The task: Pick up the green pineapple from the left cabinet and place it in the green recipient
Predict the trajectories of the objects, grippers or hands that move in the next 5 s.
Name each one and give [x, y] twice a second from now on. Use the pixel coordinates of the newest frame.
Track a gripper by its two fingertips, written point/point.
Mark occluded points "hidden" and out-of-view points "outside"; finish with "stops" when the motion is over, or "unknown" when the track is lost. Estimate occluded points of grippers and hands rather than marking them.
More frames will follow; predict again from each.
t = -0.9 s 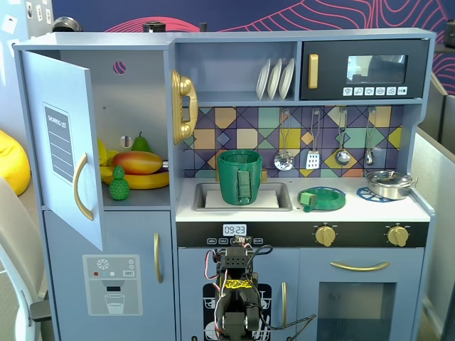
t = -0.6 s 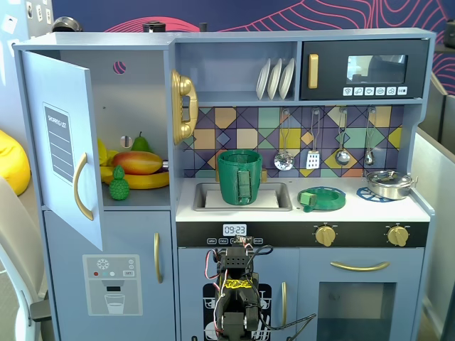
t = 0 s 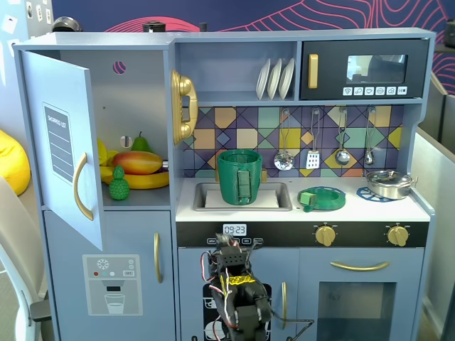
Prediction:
green toy pineapple: [119, 184] [119, 184] [119, 184] [119, 184] [119, 184] [119, 184] [119, 184] [120, 184] [118, 179] [137, 167] hidden
gripper: [225, 295]/[225, 295] [160, 208]/[160, 208] [148, 191]/[149, 206] [141, 188]/[143, 206] [134, 177]/[136, 197] [129, 174]/[131, 194] [124, 173]/[127, 193] [120, 170]/[123, 188] [118, 171]/[119, 177] [128, 153]/[131, 158] [193, 130]/[195, 136]

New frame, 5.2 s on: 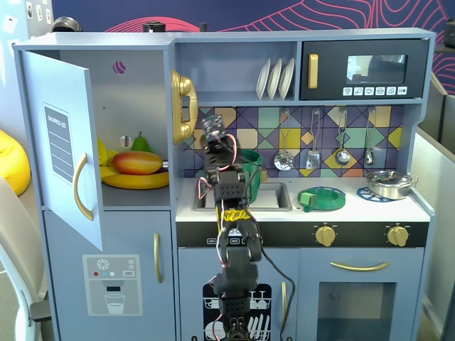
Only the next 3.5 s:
gripper: [216, 120]/[218, 126] [234, 125]/[235, 131] [235, 128]/[236, 140] [239, 126]/[241, 139] [242, 185]/[243, 200] [245, 243]/[245, 257] [247, 271]/[244, 286] [247, 291]/[243, 306]

